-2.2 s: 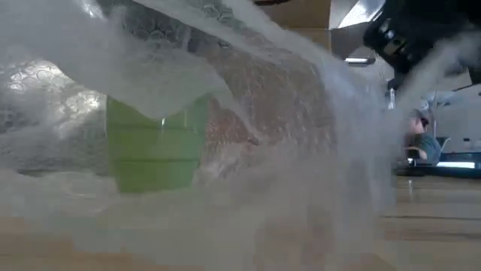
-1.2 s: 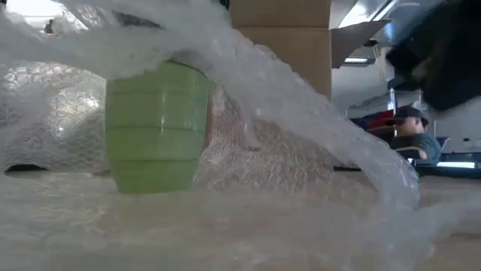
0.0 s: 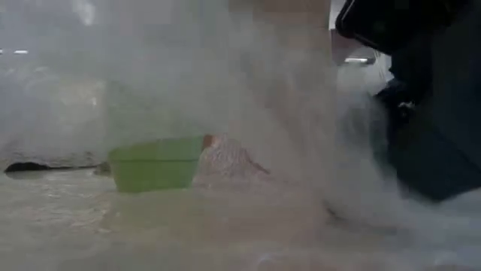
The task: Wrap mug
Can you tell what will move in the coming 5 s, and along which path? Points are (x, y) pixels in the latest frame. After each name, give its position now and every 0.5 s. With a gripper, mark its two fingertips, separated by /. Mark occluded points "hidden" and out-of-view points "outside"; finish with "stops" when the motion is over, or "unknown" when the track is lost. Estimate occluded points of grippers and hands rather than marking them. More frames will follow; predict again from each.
green mug: (156, 126) (156, 126) (156, 126) (156, 126) (154, 125) (150, 123) (146, 121) (147, 120) (149, 119) (148, 121) (155, 128)
clear bubble wrap sheet: (184, 147) (162, 162) (150, 120) (129, 92) (118, 91) (115, 91) (111, 90) (107, 91) (104, 92) (105, 94) (110, 98)
right gripper: (332, 209)/(352, 221) (286, 202)/(307, 227) (254, 118)/(273, 129) (240, 35)/(257, 41) (227, 21)/(244, 24) (208, 24)/(225, 23) (188, 26)/(207, 23) (175, 29)/(194, 26) (162, 32)/(180, 29) (155, 31)/(174, 29) (158, 40)/(179, 40)

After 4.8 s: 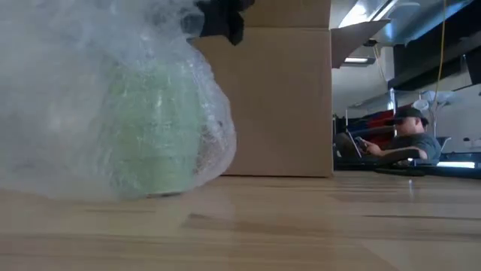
green mug: (154, 127) (156, 129) (156, 129) (156, 129) (154, 130) (152, 130) (152, 130) (140, 118) (124, 117) (109, 118) (104, 118)
clear bubble wrap sheet: (108, 96) (113, 99) (114, 101) (117, 100) (117, 99) (115, 99) (117, 96) (132, 85) (128, 86) stops
right gripper: (158, 38)/(179, 36) (158, 44)/(179, 45) (165, 50)/(188, 58) (175, 50)/(199, 59) (177, 55)/(202, 66) (177, 58)/(203, 70) (178, 60)/(205, 73) (177, 57)/(205, 71) (174, 41)/(198, 47) (198, 20)/(221, 25) (206, 10)/(228, 14)

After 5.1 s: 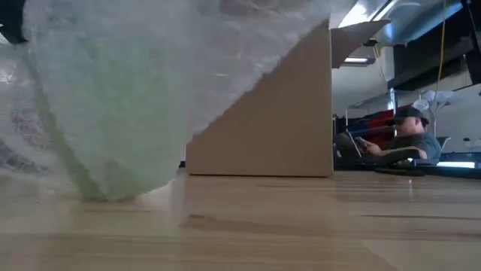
green mug: (104, 118) (106, 118) (107, 118) (107, 118) (108, 118) (124, 121) (130, 123) stops
clear bubble wrap sheet: (128, 86) (137, 86) (148, 86) (177, 89) (193, 92) (219, 99) (237, 104) (242, 107) (241, 111) (240, 115) (240, 115)
left gripper: (47, 56)/(24, 47) (49, 56)/(27, 48) (51, 56)/(28, 48) (52, 56)/(30, 48) (53, 56)/(31, 48) (90, 46)/(69, 40) (113, 38)/(92, 35) (119, 24)/(100, 22) (122, 23)/(100, 21) (124, 26)/(99, 22) outside
right gripper: (204, 9)/(227, 14) (209, 14)/(232, 20) (213, 15)/(236, 21) (214, 20)/(237, 27) (220, 13)/(243, 20) outside outside outside outside outside outside

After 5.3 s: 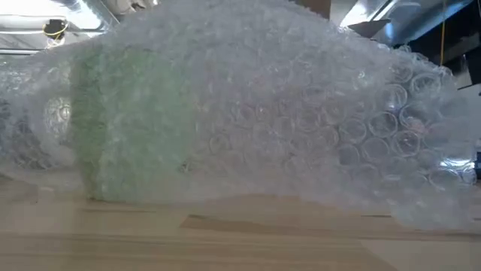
green mug: (130, 123) (130, 123) (135, 122) (135, 121) (151, 123) (204, 124) (214, 126) (209, 126) (203, 125) (197, 125) (194, 125)
clear bubble wrap sheet: (240, 116) (238, 111) (225, 113) (220, 117) (246, 114) (285, 117) (306, 110) (310, 105) (301, 105) (291, 106) (285, 106)
left gripper: outside outside outside (12, 129)/(0, 138) (28, 140)/(11, 148) (78, 145)/(51, 151) (112, 163)/(77, 165) (120, 118)/(82, 132) (92, 80)/(57, 95) (56, 47)/(26, 60) (84, 48)/(51, 55)
right gripper: outside (169, 32)/(203, 32) (167, 43)/(198, 44) (163, 50)/(193, 52) (173, 47)/(203, 49) (193, 53)/(223, 52) (193, 59)/(220, 57) (187, 57)/(212, 55) (184, 52)/(208, 51) (180, 48)/(206, 47) (177, 46)/(203, 44)

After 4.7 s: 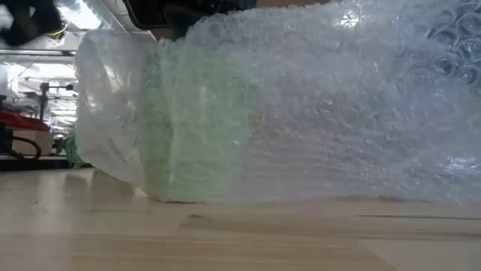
clear bubble wrap sheet: (287, 106) (284, 106) (274, 110) (271, 109) (269, 111) stops
left gripper: (41, 35)/(14, 46) (113, 57)/(77, 62) (119, 37)/(74, 43) (132, 37)/(90, 46) (139, 32)/(96, 44) (124, 44)/(94, 53) (118, 27)/(93, 43) (115, 17)/(93, 36) outside outside outside
right gripper: (179, 47)/(204, 45) (176, 45)/(201, 44) (176, 41)/(204, 39) (184, 35)/(214, 35) (201, 33)/(232, 32) (229, 27)/(253, 27) (257, 20)/(273, 17) (274, 15)/(286, 11) outside outside outside

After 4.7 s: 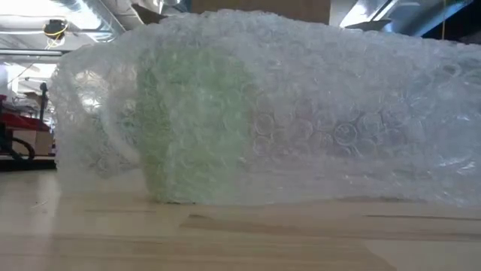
clear bubble wrap sheet: (268, 114) (268, 114) (268, 114) (268, 114) (268, 114) (268, 114) (268, 114) (268, 114) (268, 114) (267, 109) (264, 101)
left gripper: outside outside outside outside (54, 42)/(21, 50) (75, 51)/(40, 58) (85, 63)/(61, 69) (95, 71)/(79, 76) (104, 66)/(87, 72) stops
right gripper: outside outside (217, 28)/(236, 30) (290, 46)/(319, 51) (355, 36)/(381, 43) (403, 21)/(430, 29) (369, 45)/(396, 51) (339, 64)/(365, 68) (332, 69)/(356, 74) (313, 50)/(332, 53) (280, 21)/(303, 24)

